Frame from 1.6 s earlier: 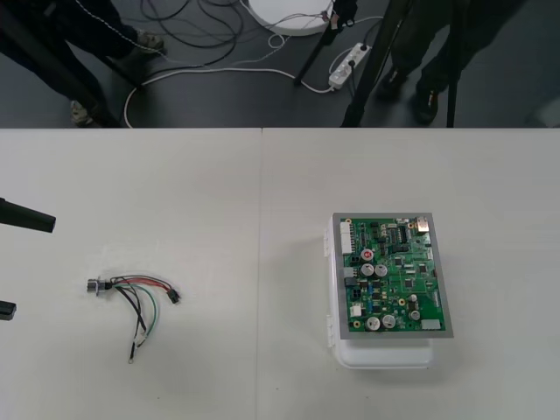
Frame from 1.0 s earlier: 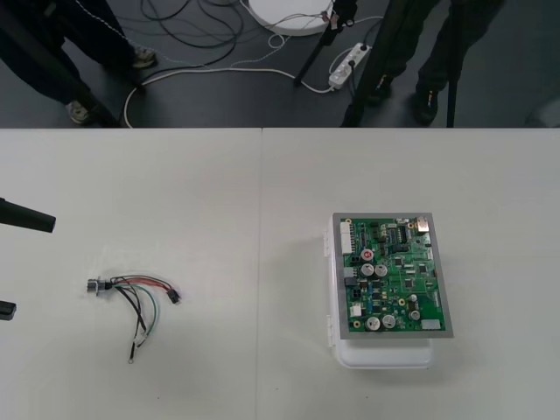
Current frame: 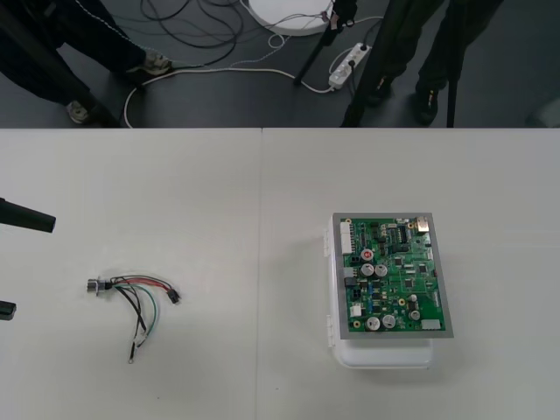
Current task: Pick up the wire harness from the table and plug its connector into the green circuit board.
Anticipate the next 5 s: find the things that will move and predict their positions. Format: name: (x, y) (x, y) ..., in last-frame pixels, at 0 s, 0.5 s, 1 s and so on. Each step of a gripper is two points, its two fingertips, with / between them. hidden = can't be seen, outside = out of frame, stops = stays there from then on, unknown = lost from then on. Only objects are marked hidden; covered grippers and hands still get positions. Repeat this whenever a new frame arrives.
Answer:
left gripper: (54, 225)/(15, 312) (54, 230)/(16, 315) (54, 235)/(17, 319) (54, 240)/(18, 322) (51, 253)/(24, 329) (70, 271)/(49, 341) (84, 266)/(66, 330) (92, 256)/(70, 319) (91, 242)/(68, 302) (96, 234)/(82, 291) (99, 250)/(91, 304)
right gripper: outside outside outside (557, 249)/(558, 338) (545, 233)/(558, 323) (528, 233)/(555, 324) (509, 253)/(533, 342) (496, 253)/(519, 340) (493, 255)/(511, 344) (487, 260)/(507, 346) (489, 259)/(512, 348)

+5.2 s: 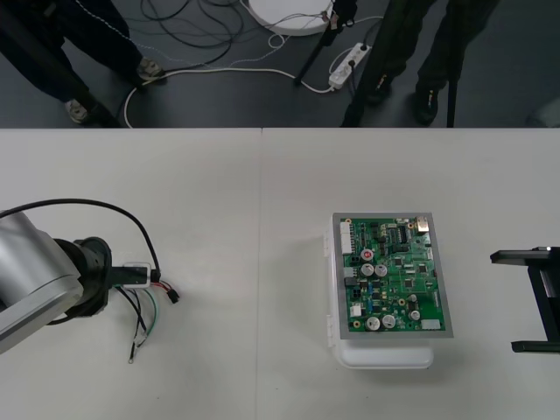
multicolored wire harness: (134, 304) (134, 304) (134, 304) (134, 304) (134, 304) (135, 305) (137, 304) (153, 293) (180, 272) (208, 236) (237, 203)
left gripper: (100, 255)/(95, 309) (98, 259)/(96, 311) (98, 261)/(97, 312) (97, 263)/(95, 312) (97, 266)/(95, 308) (98, 278)/(97, 297) (99, 280)/(98, 293) (117, 275)/(117, 288) (146, 265)/(147, 279) (172, 238)/(176, 252) (198, 209)/(205, 223)

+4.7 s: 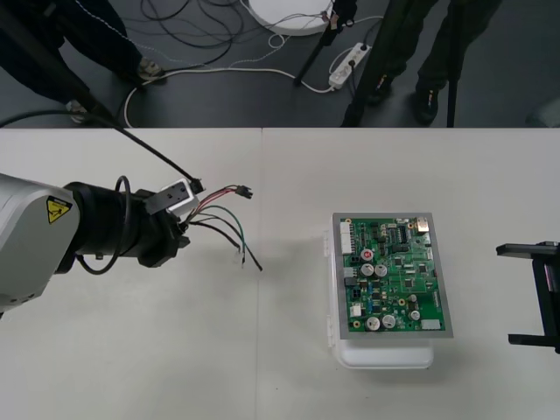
multicolored wire harness: (220, 222) (248, 190) (276, 157) (309, 141) (343, 145) (350, 131) (359, 124) (363, 122) (369, 120) (376, 118) (382, 116)
left gripper: (182, 228)/(188, 241) (209, 196)/(216, 211) (235, 164)/(245, 181) (267, 146)/(277, 163) (301, 144)/(310, 161) (308, 126)/(316, 143) (316, 120)/(324, 137) (320, 118)/(329, 135) (326, 117)/(335, 134) (332, 116)/(341, 133) (339, 115)/(347, 133)
right gripper: (497, 250)/(509, 339) (496, 250)/(508, 338) (496, 249)/(507, 337) (496, 243)/(510, 329) (497, 224)/(519, 308) (500, 191)/(517, 269) (495, 166)/(492, 234) (487, 134)/(460, 181) (478, 115)/(437, 148) (469, 101)/(416, 122) (457, 88)/(397, 103)

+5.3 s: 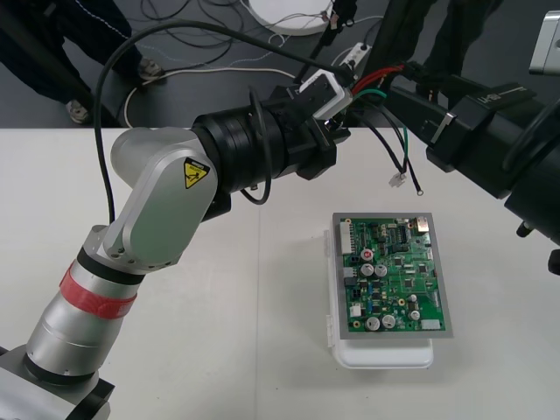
right gripper: (443, 85)/(388, 97) (448, 67)/(384, 81) (433, 71)/(372, 90) (427, 69)/(364, 95) (435, 63)/(366, 95) (441, 61)/(373, 89) (440, 60)/(373, 86) (451, 44)/(383, 69) (448, 45)/(381, 69) (434, 49)/(393, 64) (421, 53)/(406, 60)

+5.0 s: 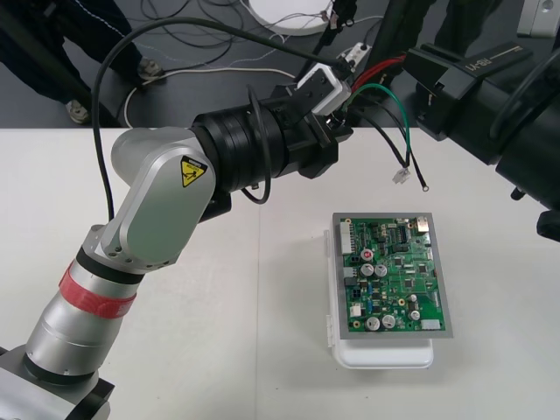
multicolored wire harness: (387, 112) (386, 118) (382, 117) (388, 115) (415, 128) (443, 163) (440, 211) (428, 230) (415, 231) (402, 217) (377, 209)
left gripper: (343, 114)/(352, 131) (334, 103)/(362, 143) (331, 96)/(370, 145) (309, 100)/(347, 152) (281, 114)/(313, 169) (243, 131)/(268, 192) (221, 165)/(241, 234) (222, 176)/(237, 262) (240, 174)/(252, 274) (274, 161)/(288, 268) (296, 161)/(310, 272)
right gripper: (421, 53)/(406, 60) (421, 53)/(406, 60) (416, 53)/(400, 60) (426, 57)/(411, 65) (465, 72)/(451, 84) (502, 120)/(490, 135) (492, 175)/(485, 192) (476, 197)/(472, 215) (461, 198)/(458, 217) (445, 180)/(440, 201) (420, 171)/(414, 193)

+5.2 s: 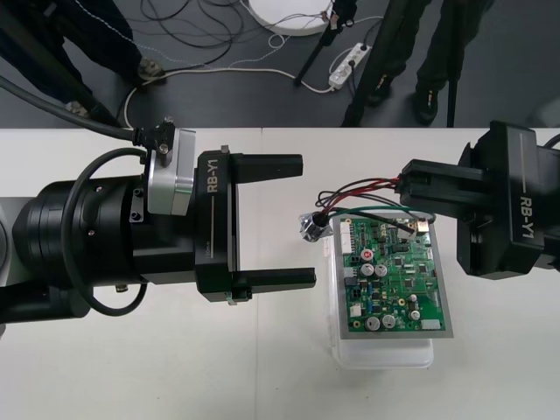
multicolored wire harness: (364, 207) (333, 227) (330, 223) (328, 220) (329, 219) (329, 222) (325, 238) (324, 239) (321, 238) (306, 241) (291, 243)
left gripper: (302, 165)/(315, 277) (334, 172)/(347, 285) (337, 171)/(348, 287) (339, 170)/(349, 287) (342, 170)/(351, 281) (344, 188)/(348, 248) (341, 200)/(342, 214) (340, 200)/(341, 215) (337, 202)/(338, 216) (318, 204)/(319, 218) (300, 207)/(301, 220)
right gripper: (408, 170)/(401, 192) (373, 193)/(367, 214) (368, 189)/(363, 211) (364, 185)/(359, 208) (364, 184)/(358, 207) (363, 184)/(357, 208) (360, 189)/(353, 213) (360, 184)/(353, 215) (363, 165)/(353, 227) (370, 161)/(360, 237) (378, 156)/(367, 248)

